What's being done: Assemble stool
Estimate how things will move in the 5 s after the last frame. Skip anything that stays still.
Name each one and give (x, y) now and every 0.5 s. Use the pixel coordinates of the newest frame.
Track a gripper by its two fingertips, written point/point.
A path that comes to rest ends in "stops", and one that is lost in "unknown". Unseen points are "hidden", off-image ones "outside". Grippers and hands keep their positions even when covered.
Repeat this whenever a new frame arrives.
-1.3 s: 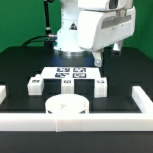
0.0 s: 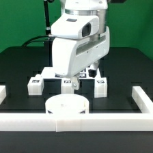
round white stool seat: (67, 107) (67, 107) (67, 107) (67, 107) (67, 107) (68, 107) (62, 108) (73, 108) (102, 107) (122, 107) (122, 108)
gripper: (78, 87)/(91, 77) (71, 94)/(84, 83) (64, 104)/(78, 92) (64, 106)/(77, 94) (63, 109)/(76, 97) (66, 105)/(72, 99) (66, 104)/(71, 99) (77, 100)/(78, 99) (107, 99)/(107, 99) (128, 99)/(128, 98) (124, 101)/(129, 93)

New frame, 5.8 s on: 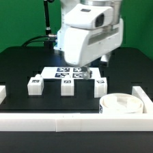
white tagged stool leg: (101, 87) (101, 87) (101, 87) (101, 87) (101, 87) (101, 87) (101, 87) hidden hidden hidden (105, 74)
gripper: (91, 77)/(104, 69) (79, 79)/(93, 71) (80, 78)/(103, 74) (84, 78)/(109, 76) (87, 76)/(111, 75) (88, 76)/(112, 76) (88, 83)/(111, 82) (91, 87)/(115, 86) (97, 88)/(108, 87) (98, 76)/(110, 74) (99, 73)/(112, 71)

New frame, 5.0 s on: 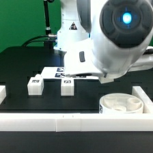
white tagged stool leg: (105, 74) (109, 72) (111, 70) (112, 74) (113, 74) (125, 77) (125, 80) (124, 84) (123, 88) (122, 89) (120, 90)
gripper: (99, 73)/(112, 71) (101, 71)/(115, 70) (103, 68)/(118, 67) (103, 66)/(118, 65) (106, 71)/(121, 69) (117, 73)/(133, 71) (117, 76)/(132, 74) (115, 80)/(131, 77) (114, 85)/(130, 83) (115, 86)/(130, 84) (113, 87)/(128, 85)

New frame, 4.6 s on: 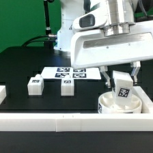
white tagged stool leg: (122, 89) (120, 90) (117, 91) (116, 92) stops
gripper: (114, 86)/(129, 84) (113, 87)/(128, 85) (104, 84)/(134, 80) (101, 75)/(132, 71) (100, 77)/(130, 72) (97, 79)/(128, 73) (107, 84)/(123, 74) (112, 85)/(115, 74) (126, 83)/(115, 74) (125, 77)/(116, 69) (121, 86)/(114, 76)

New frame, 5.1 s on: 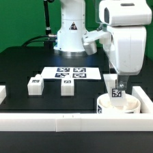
round white stool seat: (119, 107) (119, 107) (120, 108) (122, 108) stops
white tagged stool leg: (116, 92) (116, 93) (116, 93) (121, 93) (128, 92) (135, 92) (139, 92) (140, 92) stops
gripper: (120, 88)/(114, 77) (118, 86)/(114, 80) (116, 85)/(117, 80) (113, 85)/(121, 80) (120, 83)/(134, 81) (129, 81)/(146, 82) (135, 80)/(149, 83) (135, 78)/outside (135, 74)/outside (134, 78)/outside (140, 81)/outside

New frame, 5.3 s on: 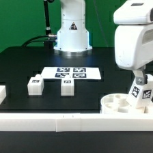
white tagged stool leg: (141, 92) (141, 92) (141, 92) (141, 92) (140, 92) (140, 92) (140, 91) (138, 92) stops
gripper: (144, 83)/outside (149, 85)/(148, 76) outside/(138, 78) (147, 87)/(135, 81) (144, 87)/(137, 82) (137, 87)/(141, 82) (134, 85)/(147, 83) (132, 85)/(147, 84) (130, 84)/(145, 86) (134, 83)/(143, 87) (139, 83)/(141, 88)

